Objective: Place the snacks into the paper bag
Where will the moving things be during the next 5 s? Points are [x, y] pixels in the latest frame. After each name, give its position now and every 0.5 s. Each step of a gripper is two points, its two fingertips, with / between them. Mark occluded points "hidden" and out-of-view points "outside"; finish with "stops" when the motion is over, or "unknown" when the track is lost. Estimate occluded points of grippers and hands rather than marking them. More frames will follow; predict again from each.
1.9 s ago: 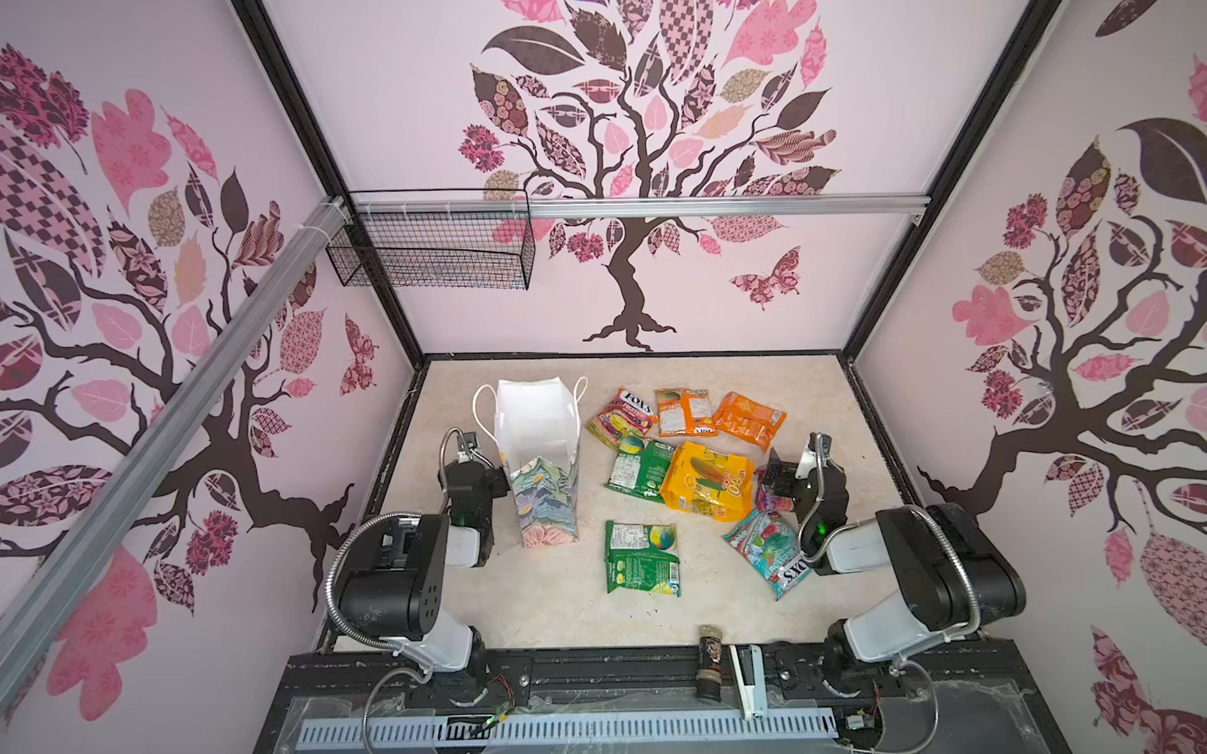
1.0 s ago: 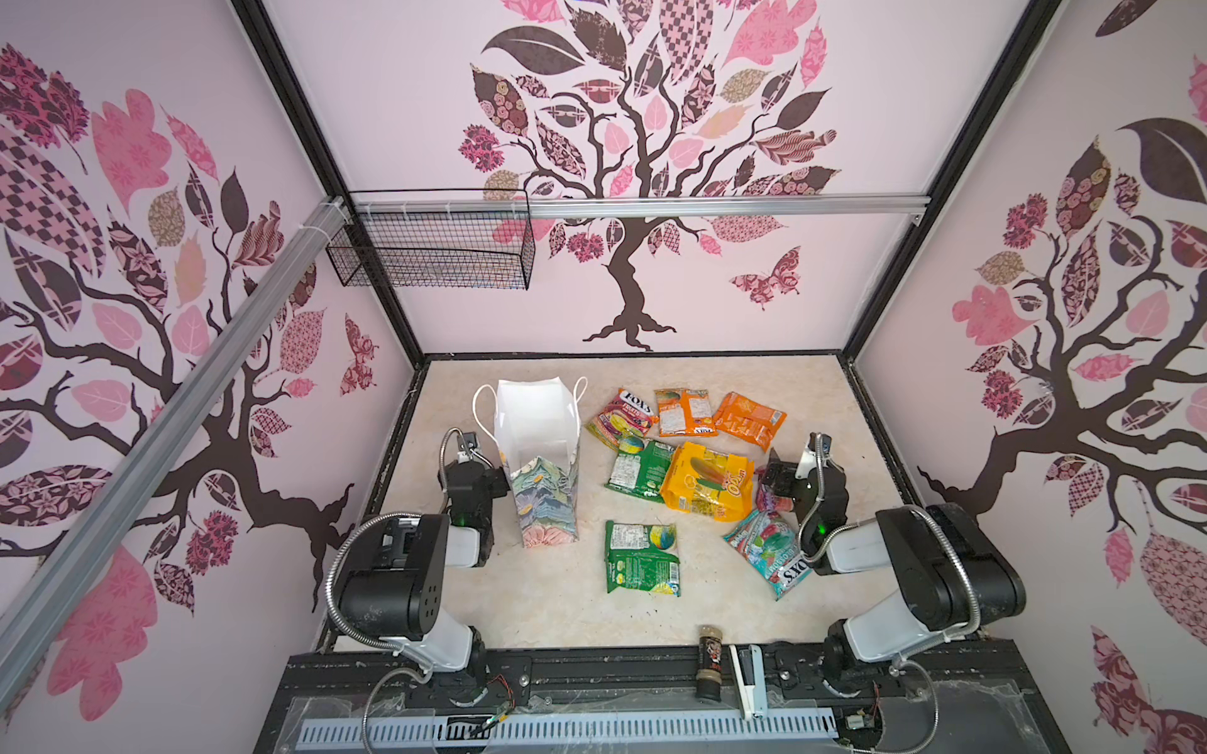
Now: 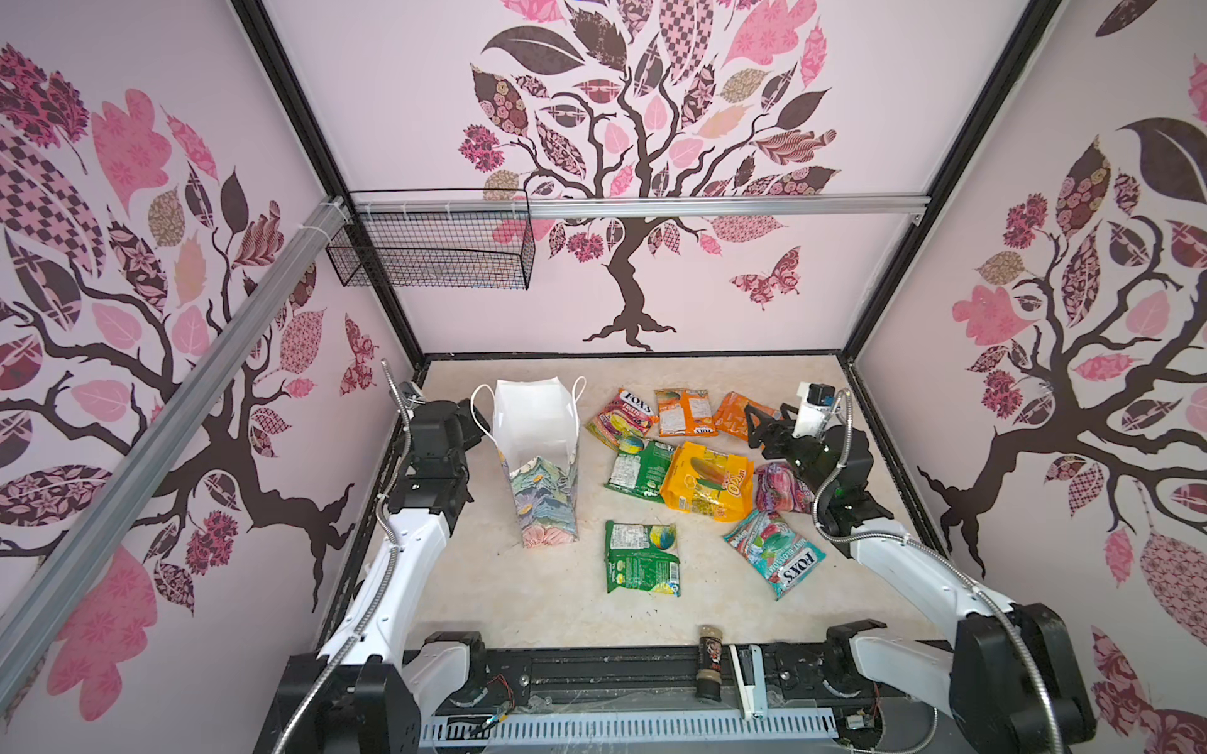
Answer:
left gripper: [483, 426]/[471, 403] [445, 422]/[422, 386] [477, 442]/[472, 404] [490, 451]/[496, 416] [480, 440]/[484, 421] [478, 437]/[480, 421] stops
right gripper: [749, 443]/[747, 407] [696, 428]/[720, 407] [694, 455]/[713, 437] [684, 490]/[703, 474] [662, 531]/[686, 517] [646, 551]/[678, 539] [631, 571]/[669, 561] [634, 573]/[665, 563] stops

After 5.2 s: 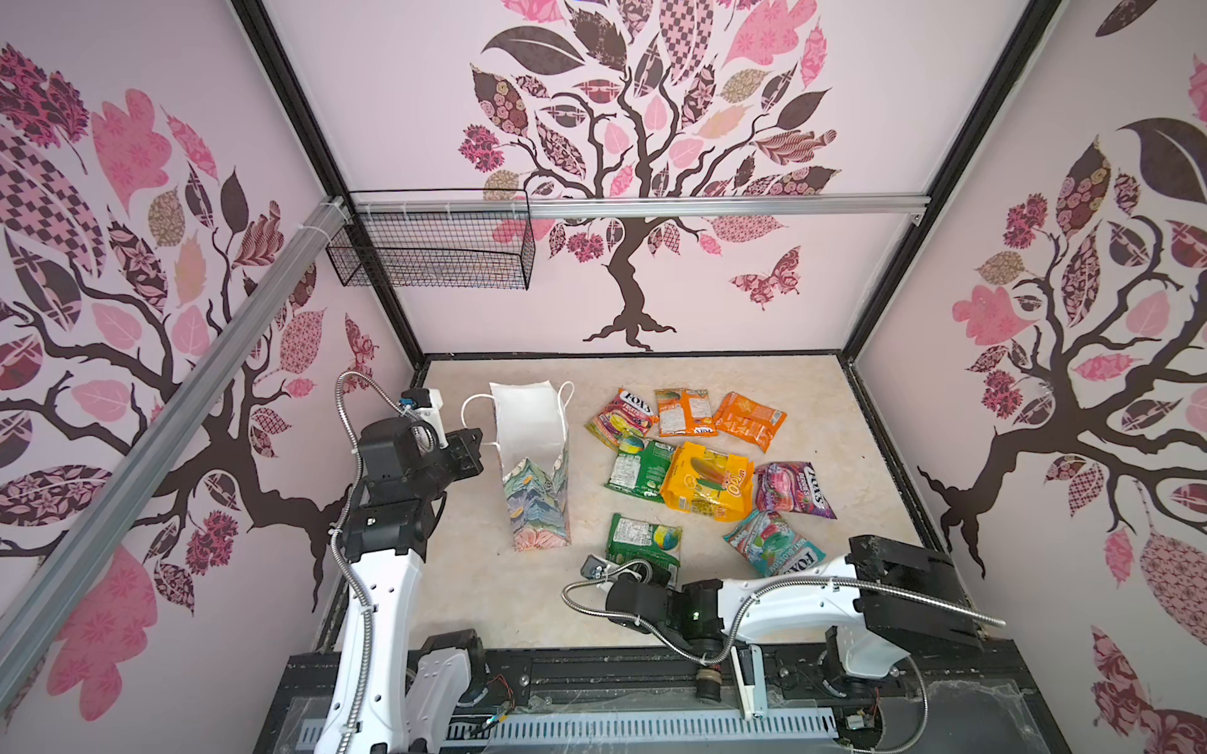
green snack packet: [641, 552] [641, 553] [641, 554] [643, 553] [641, 551] [639, 542] [631, 531] [611, 514] [586, 488] [537, 450] [504, 428]
right gripper: [637, 571]/[662, 569] [635, 569]/[661, 569] [634, 564]/[662, 567] [626, 565]/[662, 575] [636, 567]/[660, 572] [648, 557]/[657, 554] [649, 544]/[655, 537] [633, 525]/[638, 515] [605, 498]/[611, 484] [559, 460]/[565, 447] [526, 451]/[532, 437]

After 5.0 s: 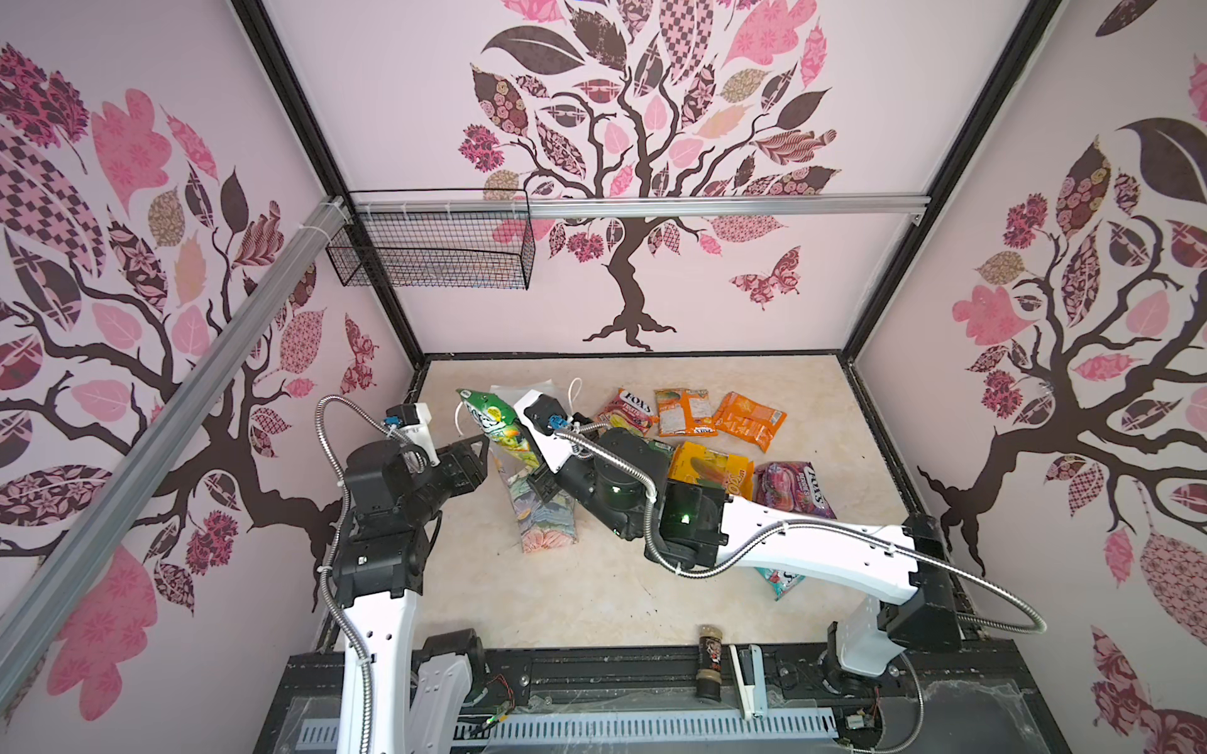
green snack packet: [504, 428] [517, 405] [516, 409] [519, 413] [523, 426] [527, 456] [530, 486] stops
right gripper: [526, 451]/[532, 437] [534, 434]/[541, 422] [530, 436]/[539, 425] [530, 439]/[540, 428] [536, 444]/[549, 432] [558, 440]/[578, 424] [579, 435]/[607, 417] [636, 483]/[652, 459] [694, 531]/[697, 501] [728, 561]/[725, 528] [730, 564]/[728, 532]

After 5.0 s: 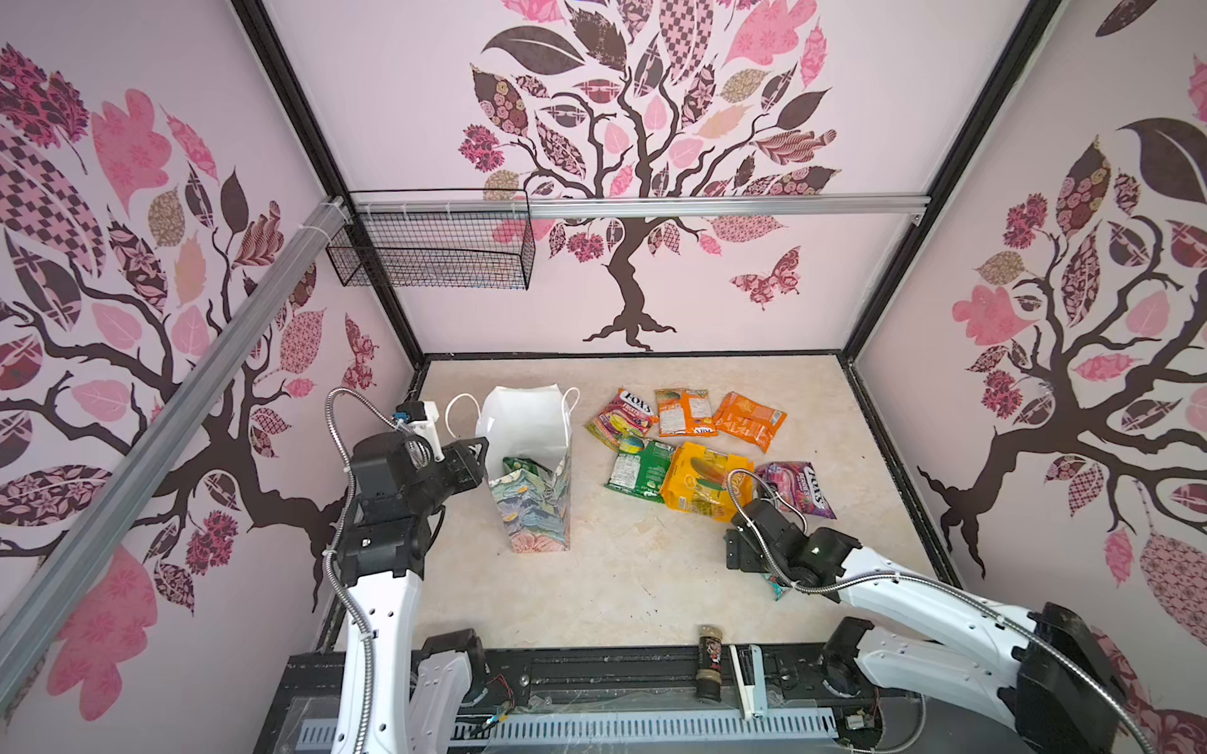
teal Fox's candy packet: [773, 552] [773, 552] [773, 552] [773, 552] [771, 552] [752, 548] [693, 533] [664, 528] stops
yellow snack packet: [707, 483] [707, 483] [707, 483] [707, 483] [707, 483] [703, 480] [682, 467] [673, 462] stops
green snack packet: [641, 469] [641, 469] [641, 469] [641, 469] [641, 469] [637, 468] [616, 459] stops
right gripper: [730, 564]/[728, 532] [726, 567]/[726, 533] [709, 567]/[708, 538] [736, 552]/[739, 524] [752, 549]/[759, 524] [732, 552]/[738, 527] [683, 557]/[682, 534] [656, 565]/[654, 541] [686, 579]/[680, 551] stops

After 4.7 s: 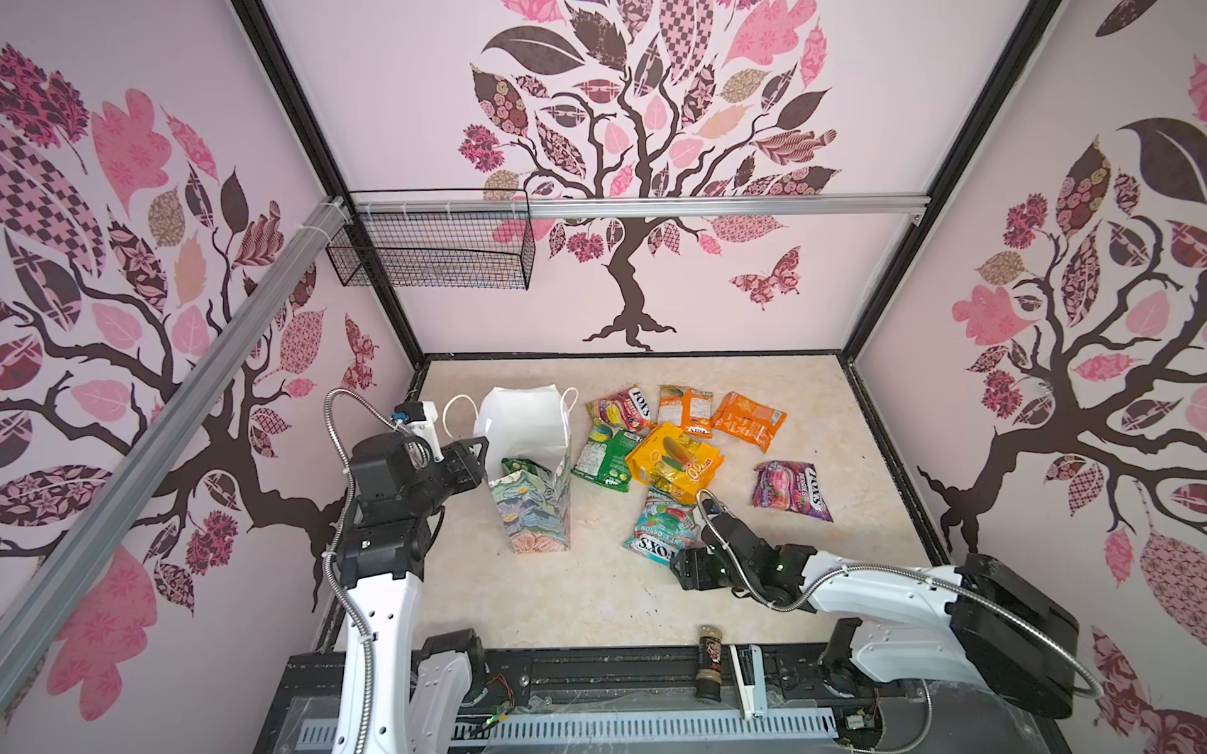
teal Fox's candy packet: [664, 530] [664, 530] [667, 530] [671, 532] [668, 530] [657, 523] [644, 503] [624, 478] [599, 442] [567, 406] [533, 385]
right gripper: [683, 584]/[673, 556] [685, 578]/[681, 552] [689, 570]/[689, 548] [691, 559]/[688, 543] [685, 542]/[679, 529] [674, 522]/[668, 509] [661, 500]/[657, 488] [644, 469]/[641, 459] [623, 428]/[619, 418] [591, 388]/[588, 378] [557, 362]/[553, 352]

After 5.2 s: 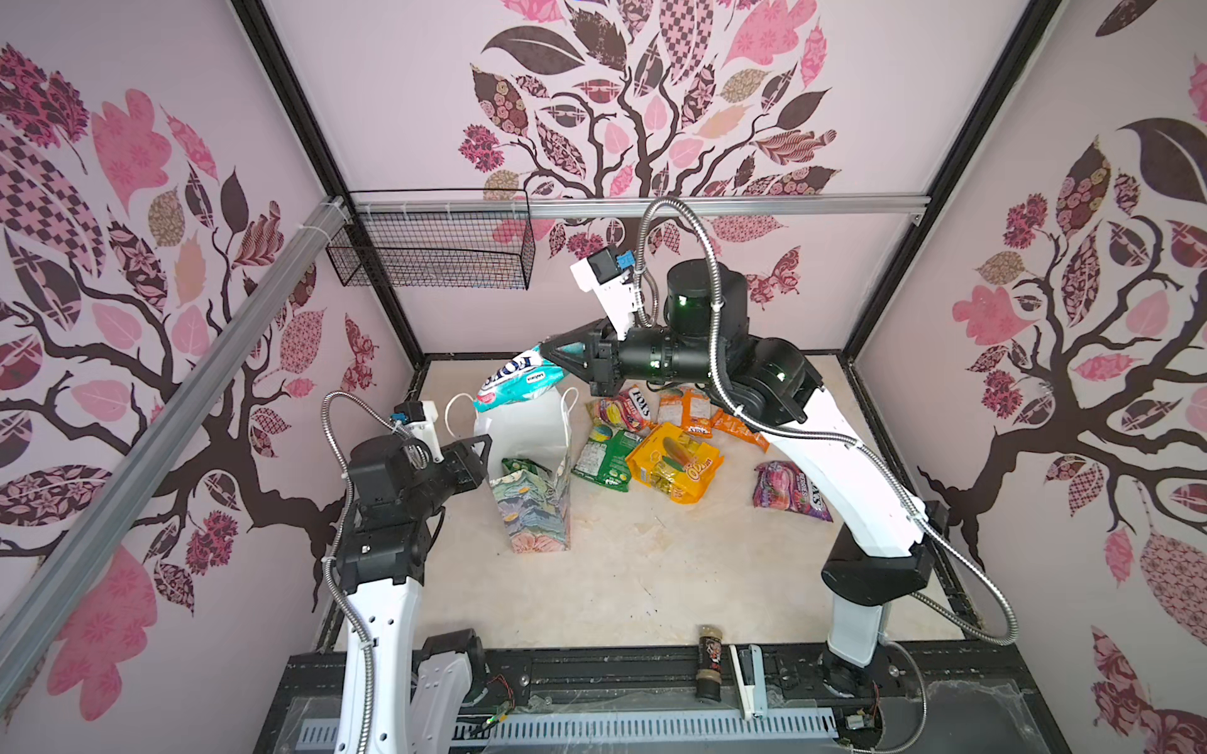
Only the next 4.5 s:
teal Fox's candy packet: [521, 379] [505, 434] [524, 445] [539, 439] [537, 418] [544, 432] [551, 445] [557, 456] [551, 470] [547, 478]
left gripper: [487, 454]/[490, 437] [487, 454]/[490, 437] [487, 454]/[490, 437] [488, 454]/[492, 437] [488, 454]/[492, 437] [488, 454]/[492, 437] [488, 454]/[492, 437] [488, 454]/[492, 437] [490, 456]/[494, 437] [504, 471]/[502, 445]
right gripper: [543, 354]/[539, 345] [522, 405]/[517, 398] [539, 417]/[532, 409] [554, 413]/[547, 405] [556, 396]/[549, 388] [558, 417]/[550, 408] [559, 438]/[550, 427] [563, 454]/[548, 439] [559, 453]/[538, 429] [619, 446]/[599, 417]

